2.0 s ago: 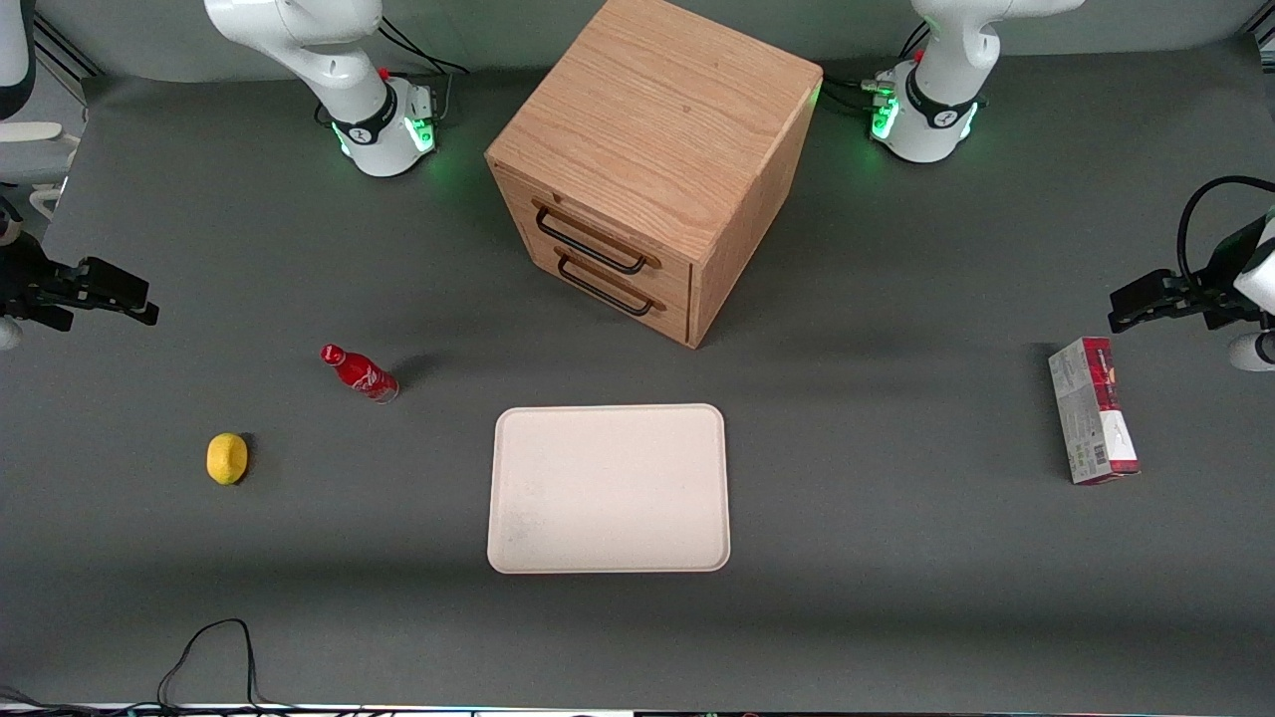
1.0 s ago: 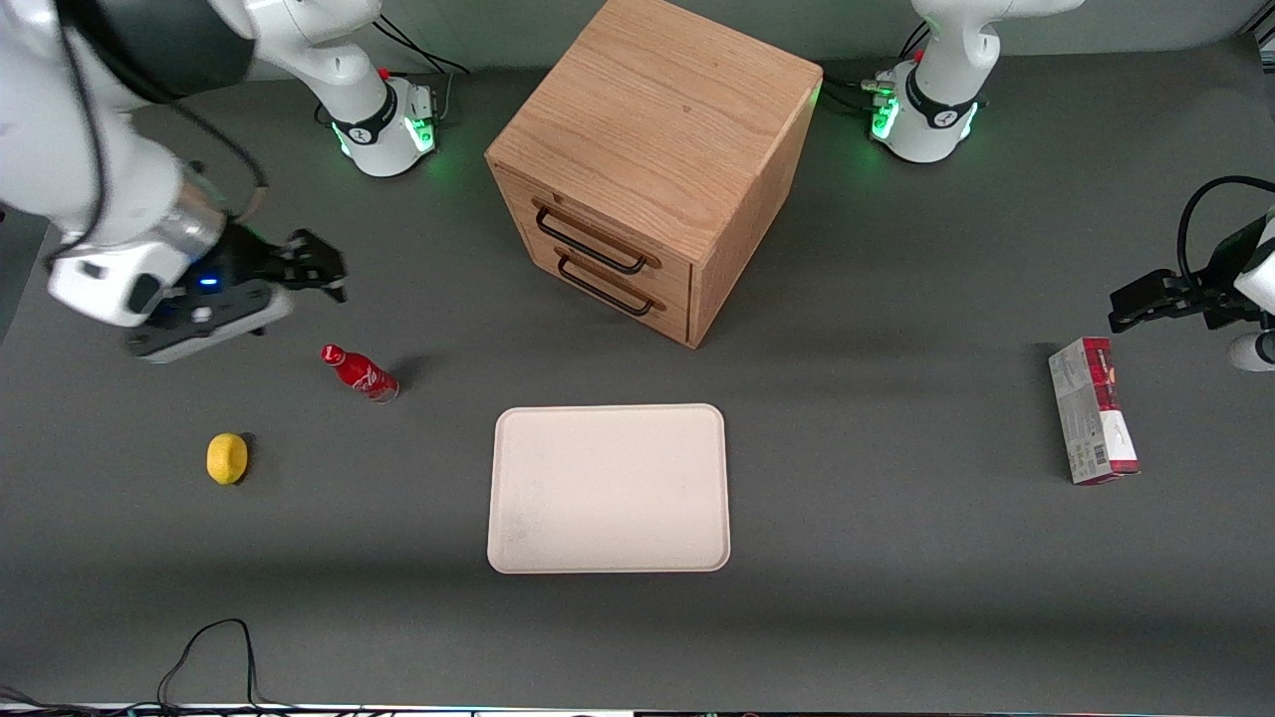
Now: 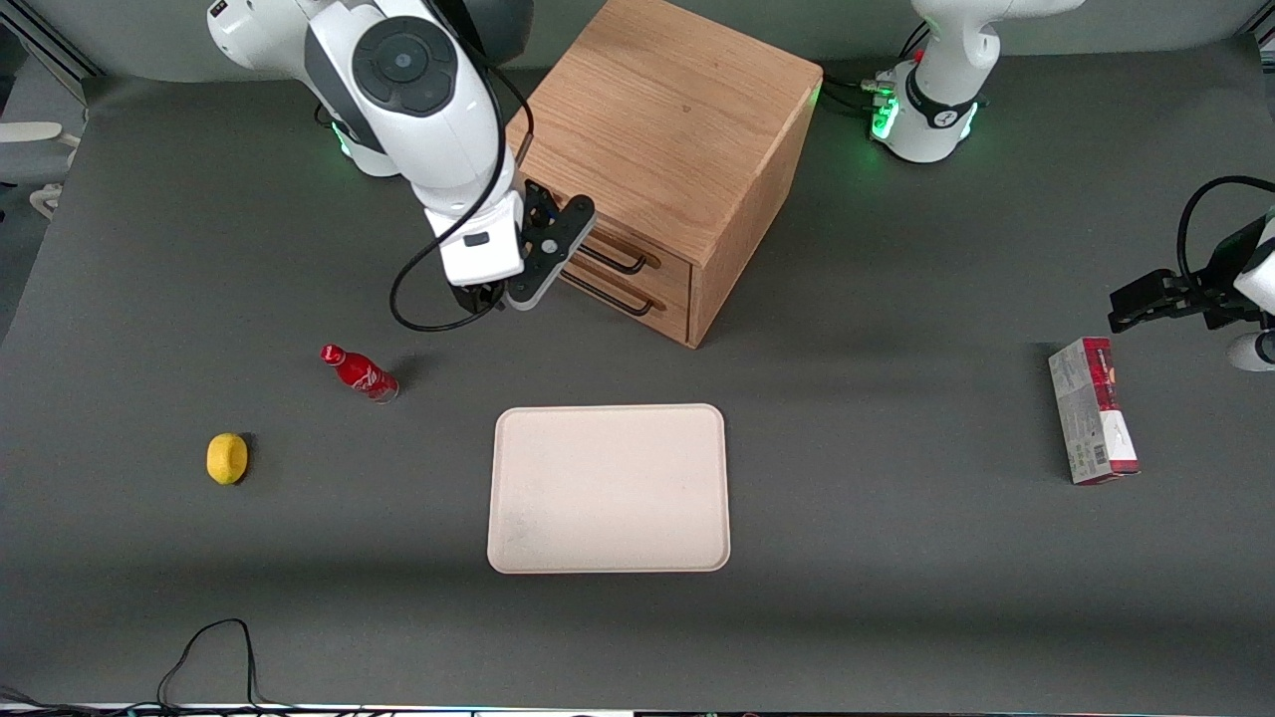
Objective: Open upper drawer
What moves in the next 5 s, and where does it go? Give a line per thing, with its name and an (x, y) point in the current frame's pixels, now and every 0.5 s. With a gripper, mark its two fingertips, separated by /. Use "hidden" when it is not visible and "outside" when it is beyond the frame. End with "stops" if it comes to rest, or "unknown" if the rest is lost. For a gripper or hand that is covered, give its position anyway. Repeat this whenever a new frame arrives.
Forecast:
wooden upper drawer with black handle: (640, 169) (640, 169) (640, 169) (640, 169) (640, 169) (640, 169) (640, 169) (632, 180) (621, 197) (611, 213) (599, 232)
gripper: (501, 303)/(543, 246) (544, 278)/(580, 220) (538, 283)/(573, 224) (552, 291)/(585, 235) (557, 292)/(589, 238) (556, 299)/(588, 246) (555, 303)/(587, 251) (547, 312)/(581, 261) (536, 327)/(572, 276) (518, 351)/(556, 300) (506, 372)/(545, 322)

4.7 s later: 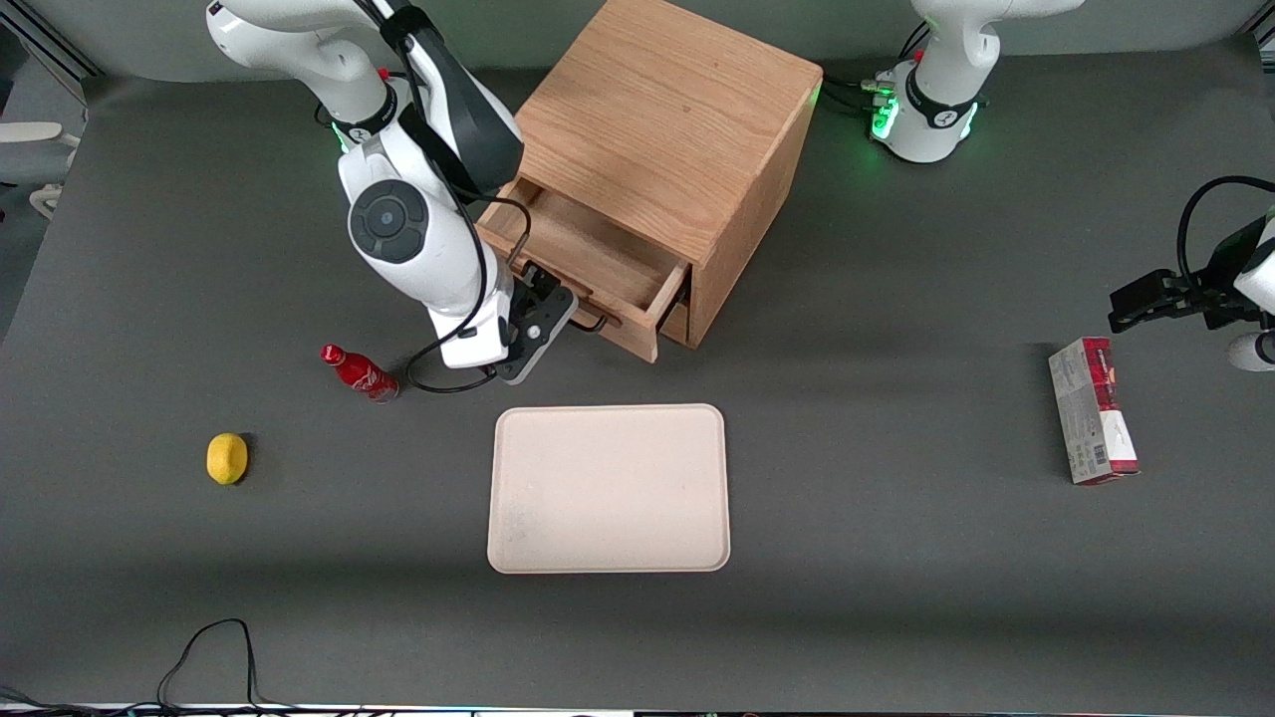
wooden upper drawer with black handle: (606, 221) (592, 241) (579, 261) (568, 279) (560, 290) (553, 300) stops
gripper: (512, 359)/(550, 309) (502, 384)/(541, 334) (479, 409)/(518, 358) (466, 425)/(506, 374) (447, 440)/(490, 389) (443, 448)/(486, 398) (437, 455)/(480, 405) (420, 460)/(467, 407) (323, 443)/(387, 394) (195, 386)/(274, 361) (95, 369)/(172, 359)

